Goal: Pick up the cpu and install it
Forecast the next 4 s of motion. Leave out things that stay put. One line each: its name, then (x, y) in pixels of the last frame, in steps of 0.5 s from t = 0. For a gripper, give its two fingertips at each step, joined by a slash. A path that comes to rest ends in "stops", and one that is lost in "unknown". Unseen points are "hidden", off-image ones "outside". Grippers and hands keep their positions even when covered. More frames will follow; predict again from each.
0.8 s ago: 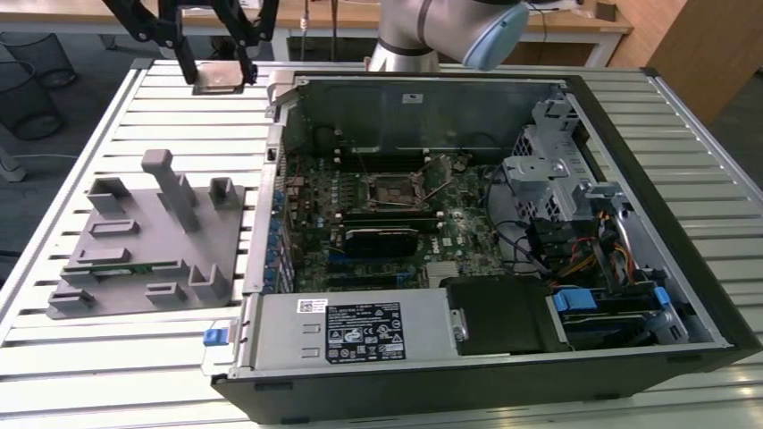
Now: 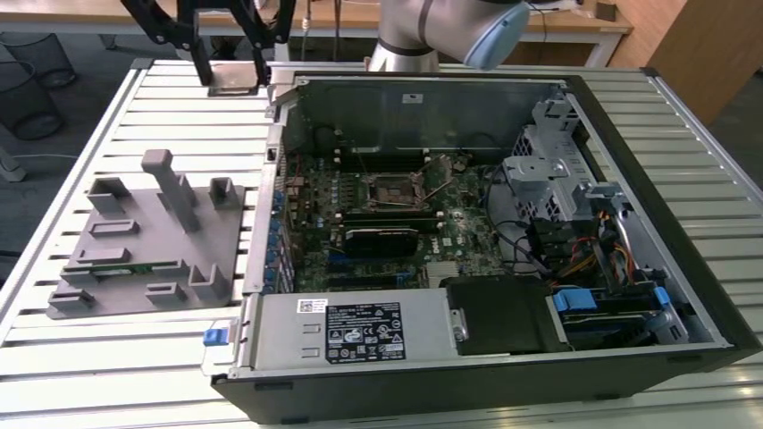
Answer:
square silver CPU: (234, 79) (244, 80) (254, 80) (265, 81) (277, 82) (288, 82) (297, 79) (311, 77) (327, 78)
gripper: (266, 92)/(219, 93) (276, 93)/(230, 94) (282, 94)/(236, 94) (292, 94)/(246, 95) (303, 95)/(258, 96) (314, 95)/(269, 96) (321, 90)/(278, 91) (334, 89)/(291, 90) (350, 92)/(308, 93)

